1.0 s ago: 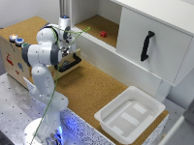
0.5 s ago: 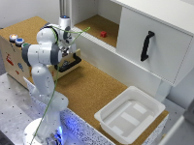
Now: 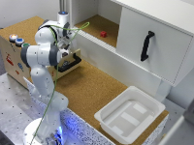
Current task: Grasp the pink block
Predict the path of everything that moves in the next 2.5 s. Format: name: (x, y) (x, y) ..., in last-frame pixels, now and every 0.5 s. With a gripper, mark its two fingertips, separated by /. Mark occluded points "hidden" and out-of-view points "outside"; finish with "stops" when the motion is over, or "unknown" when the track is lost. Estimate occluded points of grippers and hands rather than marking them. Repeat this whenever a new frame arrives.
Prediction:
gripper: (70, 49)/(63, 45) (73, 39)/(65, 36) (80, 35)/(72, 33) (90, 31)/(82, 29) (98, 32)/(89, 29) (104, 33)/(95, 30)

